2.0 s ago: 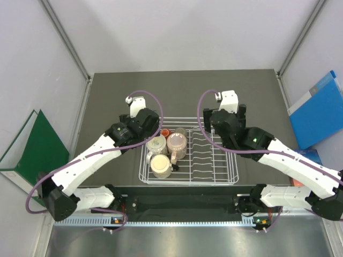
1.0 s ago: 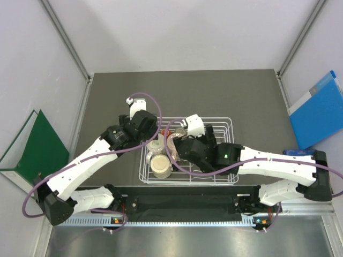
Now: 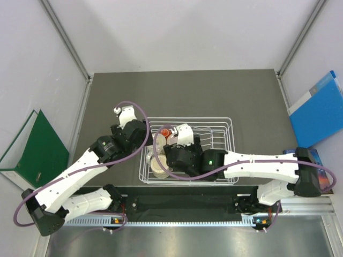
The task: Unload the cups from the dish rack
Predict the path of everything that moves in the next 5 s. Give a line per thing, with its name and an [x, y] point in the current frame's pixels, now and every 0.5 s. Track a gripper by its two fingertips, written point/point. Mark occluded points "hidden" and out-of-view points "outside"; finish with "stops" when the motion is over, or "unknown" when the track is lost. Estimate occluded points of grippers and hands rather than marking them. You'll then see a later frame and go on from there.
pink mug: [177, 146] [177, 146] [177, 146] [177, 146] [177, 146] [176, 145] [177, 136] [192, 119] [205, 113] [201, 112] [198, 116]
robot's left gripper: [129, 139]/[149, 136] [117, 145]/[135, 137] [112, 146]/[130, 137] [110, 147]/[128, 137] [110, 148]/[128, 138] [111, 149]/[129, 140] [113, 146]/[131, 137] [129, 136]/[148, 128] [163, 125]/[176, 122] [180, 113]/[184, 110] [191, 113]/[192, 110]
robot's right gripper: [170, 156]/[189, 150] [158, 155]/[173, 152] [163, 158]/[179, 158] [168, 156]/[181, 157] [170, 154]/[179, 155] [173, 156]/[177, 156] [175, 150]/[179, 150] [196, 128]/[200, 128] [206, 123]/[209, 124] [203, 121]/[205, 121] [201, 127]/[202, 127]

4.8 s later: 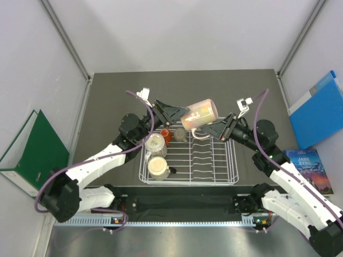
pink mug: [199, 116] [197, 114] [195, 113] [192, 113] [173, 103] [156, 95] [153, 98] [152, 97] stops
robot's left gripper: [187, 111]/[189, 109] [197, 114]/[197, 111] [201, 111]/[200, 111] [197, 114]/[199, 113] [182, 78]/[185, 77] [158, 96]/[160, 96] [157, 96]/[159, 96] [155, 95]/[161, 94] [144, 83]/[160, 79] [139, 82]/[160, 76] [112, 111]/[133, 101]
robot's right gripper: [201, 127]/[202, 127] [199, 126]/[199, 126] [197, 128]/[198, 128] [210, 116]/[223, 115] [223, 118]/[243, 121] [224, 124]/[244, 125] [225, 125]/[246, 127] [224, 127]/[245, 128] [224, 128]/[244, 129] [208, 134]/[228, 131] [174, 153]/[193, 143]

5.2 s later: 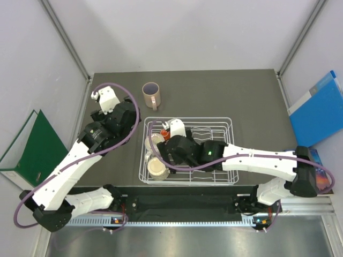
cream mug with black handle: [159, 168] [159, 168] [159, 168] [158, 167] [160, 167] [166, 167] [171, 150] [181, 120] [180, 122] stops
robot's left gripper: [110, 121]/[131, 112] [111, 126]/[132, 117] [113, 128]/[134, 120] [111, 131]/[131, 122] [111, 132]/[132, 124] [112, 133]/[133, 125] [117, 132]/[137, 123] [138, 126]/[155, 119] [149, 118]/[159, 111] [168, 120]/[172, 117] [180, 126]/[181, 125]
robot's right gripper: [164, 156]/[181, 147] [176, 172]/[189, 160] [168, 178]/[179, 165] [163, 175]/[168, 167] [166, 174]/[167, 174] [175, 175]/[175, 174] [182, 162]/[183, 161] [188, 130]/[189, 129] [186, 134]/[187, 134] stops

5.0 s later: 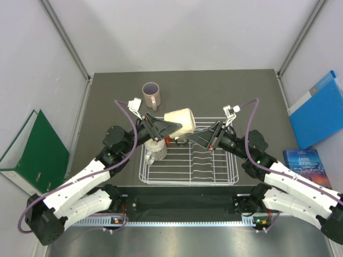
cream mug with black handle: [179, 124] [177, 126] [181, 118] [187, 90] [175, 102] [174, 101] [174, 100] stops
robot's left gripper: [181, 126]/[181, 125] [185, 126]/[185, 127] [188, 122]/[189, 122] [194, 86]/[196, 85] [179, 102]/[181, 102] [174, 100]/[176, 100] [182, 101]/[184, 100] [180, 101]/[185, 100] [175, 97]/[186, 95] [163, 92]/[182, 90] [139, 119]/[159, 113]
robot's right gripper: [187, 135]/[187, 135] [186, 138]/[186, 138] [194, 129]/[203, 123] [202, 129]/[220, 128] [206, 133]/[224, 132] [207, 135]/[225, 134] [206, 136]/[225, 133] [205, 135]/[225, 133] [205, 135]/[224, 132] [206, 134]/[226, 130] [187, 146]/[207, 137]

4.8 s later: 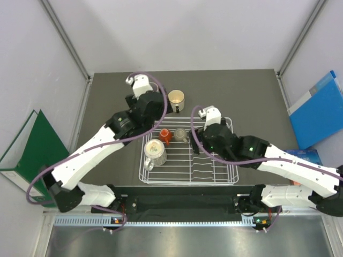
robot's left gripper: [146, 107]/[167, 101] [138, 137]/[160, 133] [121, 140]/[140, 128] [115, 139]/[132, 125] [113, 140]/[129, 126] [114, 141]/[131, 127] [113, 142]/[129, 128] [112, 143]/[129, 129] [112, 144]/[130, 131] stops
robot's right gripper: [191, 143]/[211, 135] [179, 150]/[199, 141] [151, 171]/[169, 159] [130, 170]/[146, 165] [135, 174]/[150, 172] [143, 168]/[156, 168] [137, 163]/[148, 164] [142, 164]/[153, 166] [144, 164]/[155, 166] [145, 162]/[156, 164] [146, 165]/[155, 167]

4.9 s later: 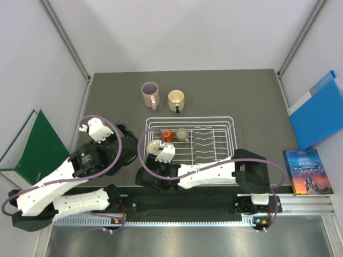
white floral mug: [157, 153] [161, 153] [173, 154] [173, 160] [180, 165] [191, 167] [200, 158] [200, 142] [200, 124] [193, 116] [190, 113]
small orange cup: [167, 136] [167, 136] [167, 136] [166, 138] [165, 141] stops
robot's left gripper: [113, 144]/[131, 133] [113, 145]/[131, 133] [117, 143]/[135, 132] [118, 138]/[137, 128] [130, 132]/[149, 123] [134, 131]/[153, 123] [141, 130]/[159, 122] [165, 132]/[178, 126] [174, 133]/[180, 126] [185, 132]/[189, 124] [187, 132]/[192, 123]
robot's right gripper: [147, 165]/[157, 167] [151, 165]/[156, 167] [164, 166]/[168, 167] [164, 174]/[168, 174] [178, 178]/[182, 178] [186, 170]/[190, 170] [200, 154]/[203, 155] [204, 136]/[207, 136] [199, 121]/[201, 121] [192, 110]/[194, 111] [191, 107]/[193, 108]

